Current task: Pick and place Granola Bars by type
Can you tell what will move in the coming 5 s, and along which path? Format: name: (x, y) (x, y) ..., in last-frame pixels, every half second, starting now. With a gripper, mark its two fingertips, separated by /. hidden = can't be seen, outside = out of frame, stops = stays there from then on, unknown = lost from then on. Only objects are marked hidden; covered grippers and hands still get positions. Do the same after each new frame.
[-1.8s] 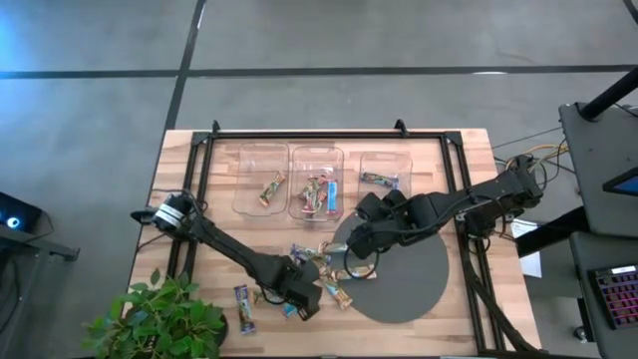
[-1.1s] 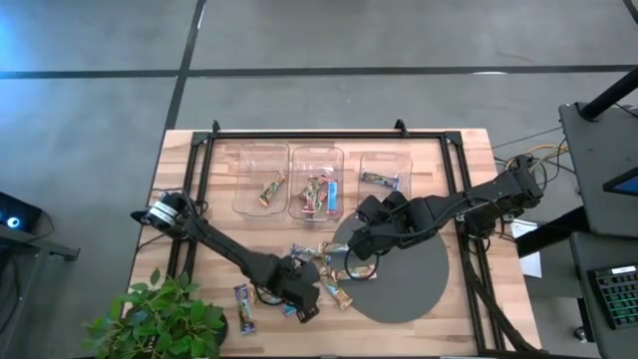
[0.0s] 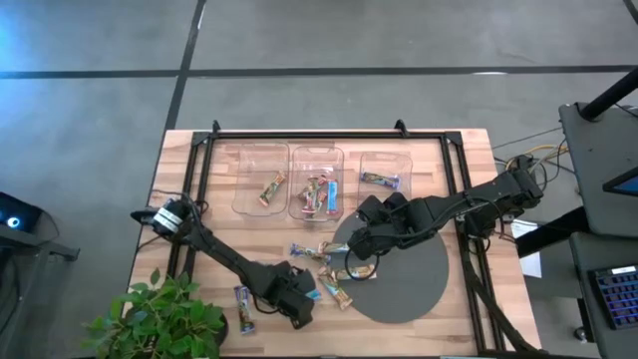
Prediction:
light blue granola bar: (301, 302) hidden hidden (309, 242) (321, 204) (326, 189) stops
robot's left gripper: (300, 289)/(307, 305) (290, 269)/(295, 279) (301, 277)/(303, 282) (307, 220)/(308, 221) (313, 172)/(317, 175) (309, 192)/(316, 201) (300, 229)/(307, 239) (294, 244)/(301, 255) (292, 246)/(299, 256) (289, 246)/(296, 256) (286, 243)/(293, 253)
robot's right gripper: (355, 231)/(373, 212) (356, 230)/(374, 211) (355, 229)/(373, 210) (362, 209)/(382, 192) (363, 208)/(384, 191) (361, 211)/(381, 193) (362, 237)/(377, 217) (372, 264)/(386, 244) (368, 294)/(369, 268) (352, 288)/(352, 263) (353, 283)/(352, 263)

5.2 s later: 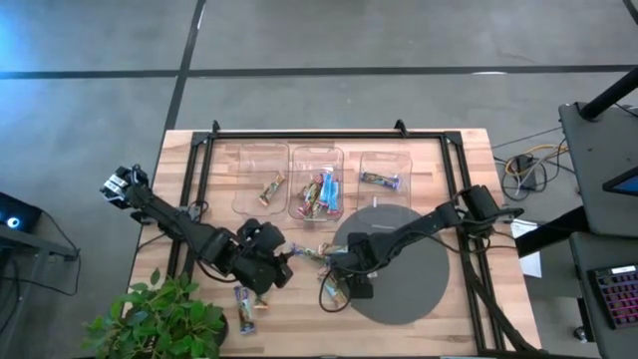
orange granola bar: hidden hidden (348, 195) (356, 193) (343, 224) (334, 251) (335, 256) (334, 255) (332, 253) (330, 250) (282, 198)
robot's left gripper: (286, 241)/(293, 251) (286, 239)/(293, 248) (270, 218)/(280, 224) (249, 198)/(259, 203) (266, 208)/(274, 215) (292, 224)/(296, 238) (315, 236)/(314, 248) (326, 243)/(323, 256) (328, 243)/(326, 253) (327, 242)/(326, 247) (286, 190)/(288, 194)
robot's right gripper: (354, 280)/(354, 265) (352, 270)/(351, 265) (346, 205)/(350, 202) (360, 199)/(364, 196) (337, 231)/(339, 228) (337, 258)/(337, 254) (339, 265)/(339, 261) (337, 260)/(338, 256) (335, 258)/(335, 254) (335, 254)/(336, 249) (348, 232)/(354, 219)

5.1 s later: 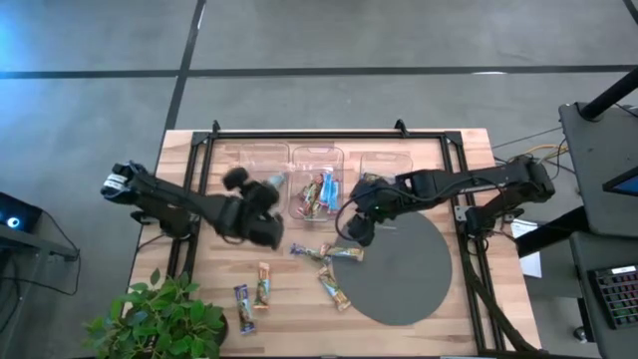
orange granola bar: (270, 185) hidden hidden hidden (252, 197) stops
orange granola bar: (334, 290) (334, 290) (334, 290) (334, 290) (334, 290) (334, 290) hidden (334, 290) (334, 290) (330, 287) (315, 268)
robot's left gripper: (269, 181)/(272, 184) (257, 181)/(260, 184) (248, 180)/(256, 185) (279, 202)/(285, 209) (275, 232)/(279, 240) (274, 238)/(278, 246) (273, 240)/(277, 249) (272, 240)/(276, 248) (274, 244)/(278, 251) (274, 244)/(278, 252) (278, 250)/(281, 258)
robot's right gripper: (349, 225)/(356, 213) (348, 222)/(356, 210) (350, 229)/(356, 216) (348, 252)/(353, 239) (334, 280)/(342, 269) (325, 288)/(334, 277) (330, 291)/(339, 279) (335, 303)/(344, 292) (332, 304)/(342, 293) (338, 298)/(342, 292) (327, 283)/(329, 277)

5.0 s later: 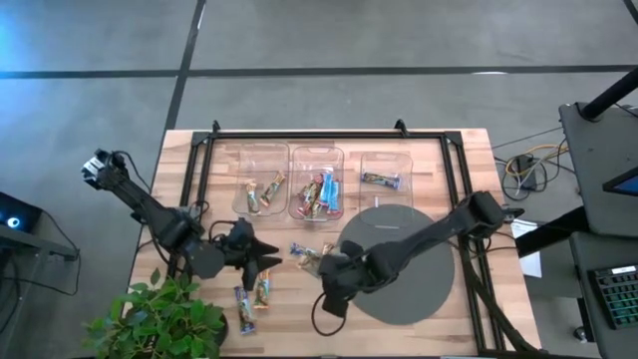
orange granola bar: (315, 268) (312, 261) (311, 258) (311, 257) (311, 256) (311, 256) (310, 256) (308, 250) (284, 211) (266, 189) hidden
robot's left gripper: (278, 250)/(281, 258) (286, 250)/(290, 254) (292, 250)/(296, 252) (298, 251)/(301, 252) (299, 253)/(302, 255) (303, 255)/(305, 257) (305, 256)/(307, 257) (304, 254)/(305, 255) (282, 201)/(283, 202) (261, 185)/(264, 187) (261, 184)/(266, 191)
robot's right gripper: (327, 283)/(329, 277) (323, 270)/(325, 264) (322, 270)/(323, 264) (322, 271)/(323, 265) (322, 270)/(323, 265) (319, 269)/(320, 264) (319, 269)/(321, 264) (321, 272)/(324, 260) (341, 250)/(349, 234) (350, 241)/(359, 226) (353, 244)/(361, 229)

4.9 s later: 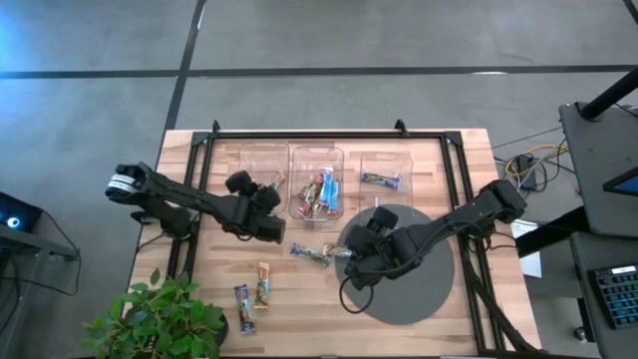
orange and blue granola bar: (262, 285) (262, 285) (262, 285) (262, 285) (262, 285) (262, 285) (263, 283) (264, 280) (265, 276) (257, 236) (250, 176)
robot's left gripper: (260, 184)/(265, 191) (270, 199)/(277, 210) (268, 228)/(276, 238) (250, 262)/(259, 270) (261, 278)/(270, 285) (257, 275)/(267, 282) (258, 276)/(268, 282) (258, 275)/(268, 281) (260, 276)/(266, 280) (270, 246)/(276, 248) (251, 175)/(257, 176)
robot's right gripper: (353, 243)/(361, 228) (354, 244)/(361, 229) (355, 250)/(361, 234) (355, 257)/(362, 241) (352, 257)/(360, 242) (352, 257)/(360, 242) (351, 255)/(359, 240) (351, 253)/(358, 238) stops

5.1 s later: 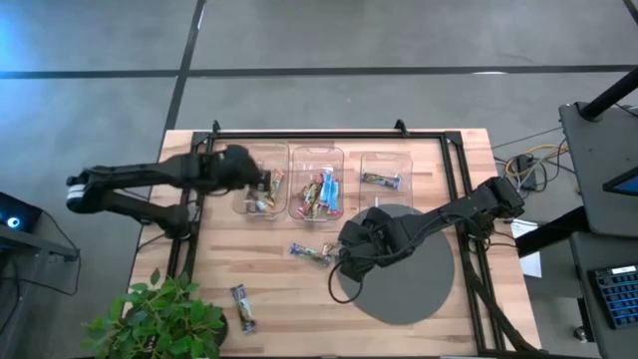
orange and blue granola bar: (251, 172) hidden (265, 169) stops
robot's left gripper: (253, 172)/(259, 173) (258, 172)/(265, 174) (260, 163)/(267, 165) (268, 225)/(272, 232) (258, 261)/(260, 270) (262, 256)/(264, 265) (262, 257)/(265, 265) (264, 252)/(267, 261) stops
robot's right gripper: (349, 249)/(356, 234) (349, 249)/(356, 234) (351, 248)/(358, 233) (350, 247)/(357, 231) (351, 251)/(358, 235) (372, 279)/(374, 262) (355, 280)/(357, 264) (349, 263)/(351, 248) (349, 255)/(352, 239) (355, 264)/(359, 249) (350, 259)/(358, 246)

